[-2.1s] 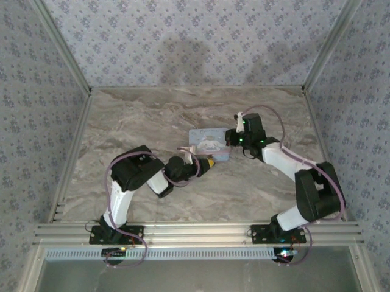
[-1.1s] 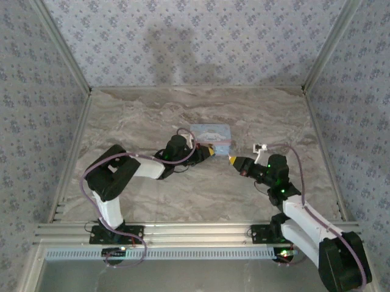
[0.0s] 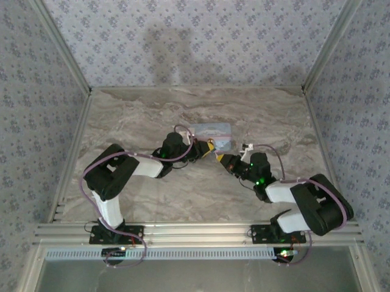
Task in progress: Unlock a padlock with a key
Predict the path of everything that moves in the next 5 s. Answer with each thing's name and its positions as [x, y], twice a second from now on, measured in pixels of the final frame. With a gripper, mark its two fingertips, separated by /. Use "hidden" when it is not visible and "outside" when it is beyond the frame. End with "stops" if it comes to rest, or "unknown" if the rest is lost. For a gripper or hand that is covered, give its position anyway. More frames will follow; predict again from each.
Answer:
robot's right gripper: [218, 156]/[218, 157] [217, 155]/[217, 155] [217, 155]/[217, 155] [216, 154]/[216, 154] [216, 152]/[216, 152] [217, 152]/[217, 152] [218, 151]/[218, 151] [217, 150]/[217, 150] [217, 149]/[217, 149] stops

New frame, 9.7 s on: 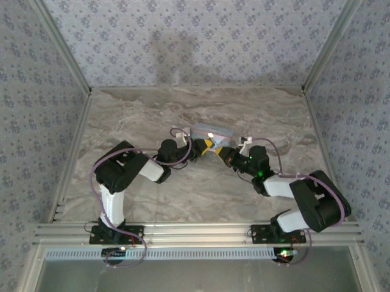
small blue padlock: [211, 146] [211, 146] [211, 145] [211, 145] [210, 144] [213, 150] [214, 154] [214, 155] [213, 156] hidden hidden
small silver key: [215, 150] [215, 150] [215, 149] [214, 147] [213, 146] [216, 151] [218, 157] [218, 160] hidden hidden hidden
robot's left gripper: [211, 140]/[211, 140] [211, 139]/[211, 139] [211, 139]/[211, 139] [211, 139]/[211, 139] [210, 138]/[210, 138] [210, 139]/[210, 139] [214, 151]/[214, 150] stops
robot's right gripper: [216, 149]/[216, 149] [217, 148]/[217, 148] [217, 147]/[217, 147] [215, 145]/[215, 146] [214, 144]/[214, 144] [214, 144]/[214, 144] [220, 155]/[223, 159] [218, 160]/[224, 160] [211, 160]/[221, 157] [210, 161]/[218, 158] [212, 160]/[215, 158]

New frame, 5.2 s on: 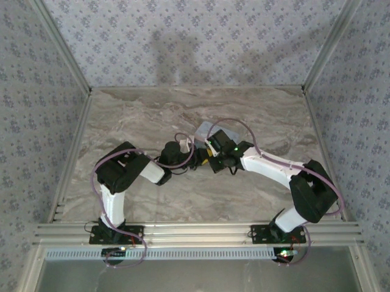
robot's left gripper: [213, 151]/[214, 150] [211, 154]/[213, 151] [202, 159]/[204, 155] [188, 146]/[193, 142] [184, 139]/[191, 135] [185, 138]/[192, 135] [187, 135]/[195, 131] [187, 137]/[195, 133] [189, 137]/[197, 133] [191, 137]/[199, 133] [192, 136]/[200, 133]
robot's right gripper: [213, 160]/[214, 159] [211, 162]/[211, 162] [209, 171]/[209, 171] [208, 173]/[209, 172] [209, 175]/[214, 172] [209, 170]/[216, 166] [208, 174]/[216, 171] [209, 172]/[211, 171] [212, 171]/[212, 171] [208, 166]/[208, 165] [208, 170]/[215, 165]

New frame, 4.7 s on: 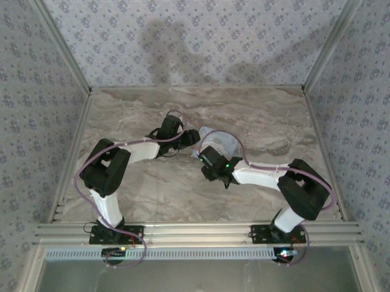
robot's left gripper: [192, 137]/[200, 133] [192, 136]/[200, 133] [192, 136]/[200, 133] [194, 135]/[202, 132] [196, 136]/[203, 132] [191, 137]/[199, 133] [174, 138]/[184, 134] [166, 149]/[183, 144] [163, 150]/[180, 144] [151, 150]/[170, 144] [113, 138]/[135, 133]
robot's right gripper: [206, 168]/[212, 163] [209, 170]/[216, 166] [211, 165]/[211, 165] [214, 164]/[214, 164] [208, 160]/[208, 160] [204, 159]/[204, 158] [229, 155]/[229, 155] [254, 164]/[255, 164] [253, 169]/[258, 171] [254, 148]/[276, 155] [273, 139]/[295, 144]

